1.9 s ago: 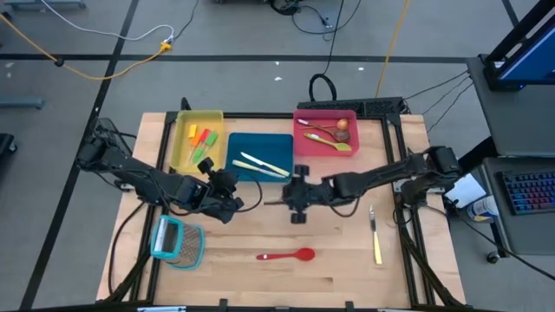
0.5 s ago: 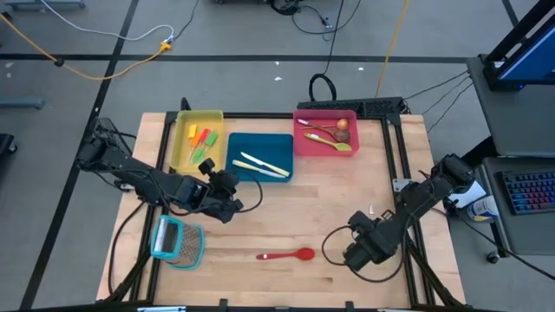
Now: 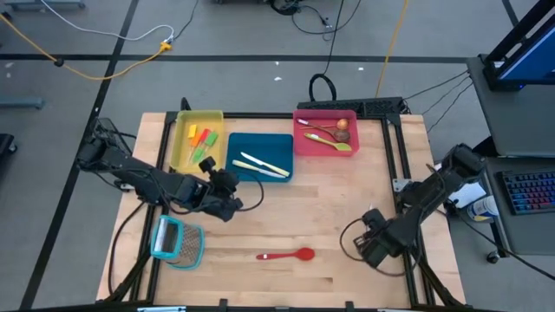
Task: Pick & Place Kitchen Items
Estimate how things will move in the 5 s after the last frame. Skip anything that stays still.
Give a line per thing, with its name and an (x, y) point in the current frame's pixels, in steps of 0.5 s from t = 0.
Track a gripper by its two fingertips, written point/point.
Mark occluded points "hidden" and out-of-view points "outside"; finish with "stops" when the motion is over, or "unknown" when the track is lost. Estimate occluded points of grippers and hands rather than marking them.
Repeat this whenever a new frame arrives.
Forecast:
knife with cream handle: hidden (375, 235) (357, 227) (327, 211) (307, 185) (279, 168) (266, 158) (263, 157) stops
robot's left gripper: (236, 171)/(238, 175) (236, 169)/(238, 172) (236, 169)/(238, 172) (241, 174)/(244, 178) (247, 186)/(249, 189) (252, 196)/(254, 200) (252, 200)/(254, 204) (252, 200)/(254, 203) (252, 200)/(254, 204) (253, 201)/(254, 205) (254, 195)/(255, 198)
robot's right gripper: (373, 238)/(381, 234) (373, 236)/(379, 233) (360, 234)/(361, 233) (316, 212)/(316, 209) (288, 182)/(289, 179) (266, 165)/(266, 163) (270, 156)/(271, 154) (267, 155)/(268, 149) (263, 174)/(263, 163) (291, 227)/(289, 215) (292, 256)/(288, 244)

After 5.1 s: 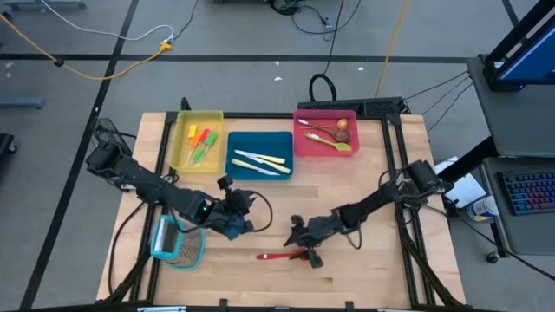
red spoon: (287, 255) (287, 255) (286, 255) (287, 252) (287, 254) (287, 253) (288, 254) (292, 246) (309, 209) (329, 152) (329, 136)
robot's right gripper: (289, 259)/(284, 247) (291, 264)/(287, 252) (290, 257)/(288, 252) (293, 234)/(293, 234) (284, 262)/(280, 252) (280, 262)/(276, 252) (285, 260)/(282, 254) (284, 257)/(283, 255) (298, 216)/(298, 213) (318, 157)/(318, 155) (334, 132)/(335, 131)

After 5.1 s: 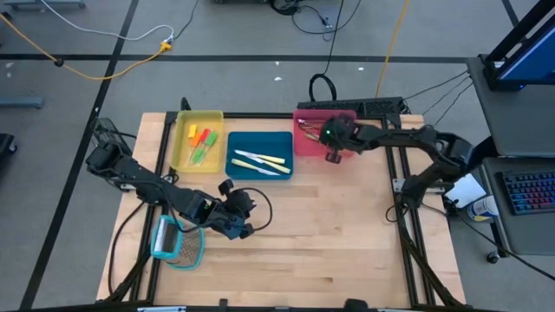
red spoon: (328, 134) (320, 141) stops
robot's left gripper: (254, 201)/(256, 204) (254, 201)/(256, 204) (254, 201)/(255, 205) (254, 199)/(255, 203) (242, 186)/(244, 189) (212, 161)/(214, 165) (215, 178)/(216, 182) (214, 177)/(214, 181) (210, 169)/(210, 173) (216, 172)/(217, 176) (217, 171)/(217, 175)
robot's right gripper: (330, 136)/(331, 134) (310, 139)/(311, 136) (308, 140)/(310, 134) (300, 145)/(302, 138) (309, 164)/(311, 156) (333, 176)/(333, 168) (344, 176)/(345, 168) (356, 174)/(357, 166) (362, 171)/(363, 164) (358, 174)/(359, 166) (352, 177)/(353, 170)

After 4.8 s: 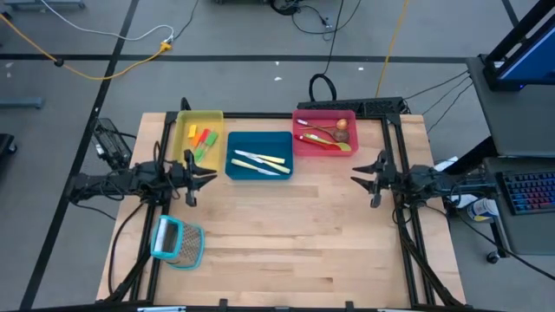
robot's right gripper: (354, 176)/(355, 168) (349, 187)/(349, 179) stops

